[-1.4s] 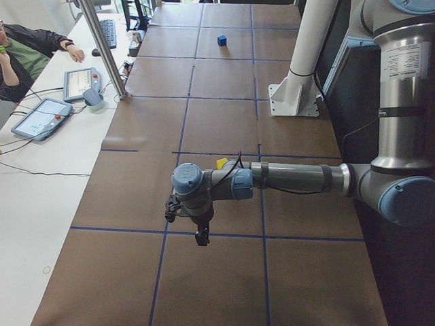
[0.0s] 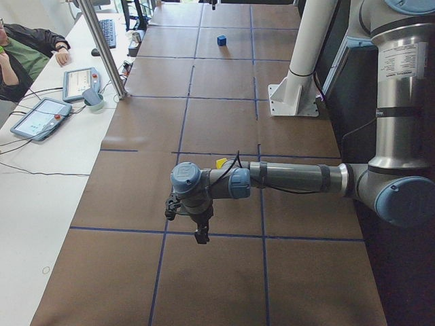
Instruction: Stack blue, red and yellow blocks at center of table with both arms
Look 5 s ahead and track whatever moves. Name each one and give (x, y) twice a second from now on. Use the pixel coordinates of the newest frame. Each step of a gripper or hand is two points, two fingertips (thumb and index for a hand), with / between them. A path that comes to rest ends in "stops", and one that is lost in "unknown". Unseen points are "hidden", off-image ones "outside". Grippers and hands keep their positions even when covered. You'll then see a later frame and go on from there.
blue block: (222, 41) (222, 41) (222, 41) (222, 41) (217, 49) (212, 57) (210, 68) (211, 81) (211, 94) stops
hand on the left: (4, 52)/(1, 51) (24, 49)/(24, 49) (43, 45)/(47, 47) (63, 41)/(70, 45) (67, 41)/(74, 45) (71, 41)/(77, 45) (67, 44)/(74, 48) (59, 48)/(65, 53) (51, 53)/(56, 58) (49, 55)/(55, 59) (50, 56)/(55, 60)
hand on the right: (58, 60)/(62, 65) (59, 57)/(63, 61) (60, 54)/(65, 57) (61, 51)/(66, 53) (61, 51)/(67, 53) (61, 50)/(68, 52) (58, 51)/(65, 54) (53, 53)/(58, 56) (48, 55)/(52, 59) stops
robot's right gripper: (211, 13)/(207, 7) (217, 26)/(213, 21) (222, 36)/(217, 30) (223, 39)/(219, 33) (218, 41)/(215, 37) (210, 49)/(209, 45) (206, 73)/(206, 68) (205, 93)/(206, 87) (209, 97)/(210, 91) (209, 98)/(210, 88) (194, 82)/(196, 74)

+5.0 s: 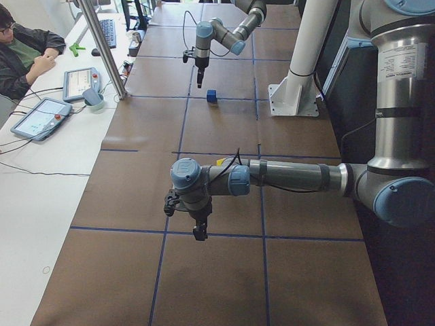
red block: hidden hidden hidden (188, 181) (188, 181) (188, 181) (188, 179) (187, 174) (187, 168) (187, 153) (189, 125)
robot's left gripper: (205, 236)/(210, 214) (191, 225)/(197, 203) (176, 214)/(185, 192) (173, 201)/(185, 182) (180, 185)/(194, 171) (182, 184)/(196, 172) (183, 187)/(197, 174) (185, 187)/(198, 176) (187, 183)/(195, 175) (185, 161)/(190, 152) (191, 132)/(192, 124)
robot's right gripper: (196, 85)/(198, 76) (183, 49)/(182, 41) (194, 15)/(190, 9) outside outside stops

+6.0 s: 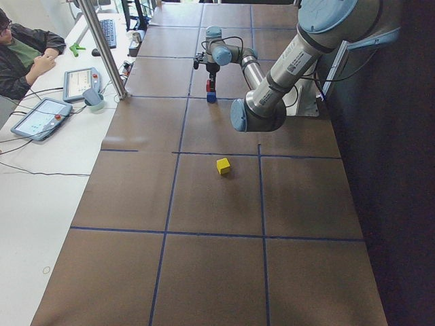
robot's left gripper: (212, 92)/(213, 87) (212, 93)/(213, 88) (212, 95)/(213, 90) (212, 95)/(214, 89) (212, 94)/(214, 88) (211, 94)/(212, 87) (202, 91)/(205, 81) (197, 121)/(201, 108) (211, 154)/(210, 140) (221, 161)/(216, 147) (226, 164)/(221, 151)

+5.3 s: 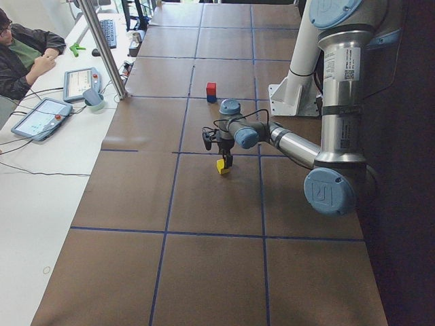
yellow block: (223, 166) (223, 166) (222, 152) (222, 138) (216, 96) (210, 86) (206, 77) (209, 79) (211, 80) stops
robot's left gripper: (226, 168)/(221, 155) (225, 173)/(221, 161) (225, 170)/(223, 162) (223, 139)/(221, 131) (216, 102)/(216, 94) (208, 87)/(209, 80) (206, 83)/(206, 76) (209, 85)/(210, 79) stops

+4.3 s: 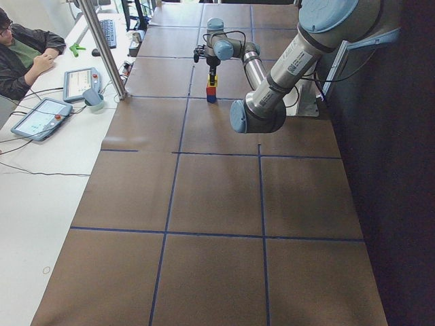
robot's left gripper: (212, 86)/(213, 80) (212, 86)/(213, 80) (211, 86)/(211, 80) (211, 86)/(211, 80) (210, 86)/(211, 76) (205, 84)/(207, 73) (196, 115)/(203, 104) (194, 167)/(201, 150) (209, 213)/(213, 192) (216, 233)/(219, 209) (214, 236)/(217, 212)

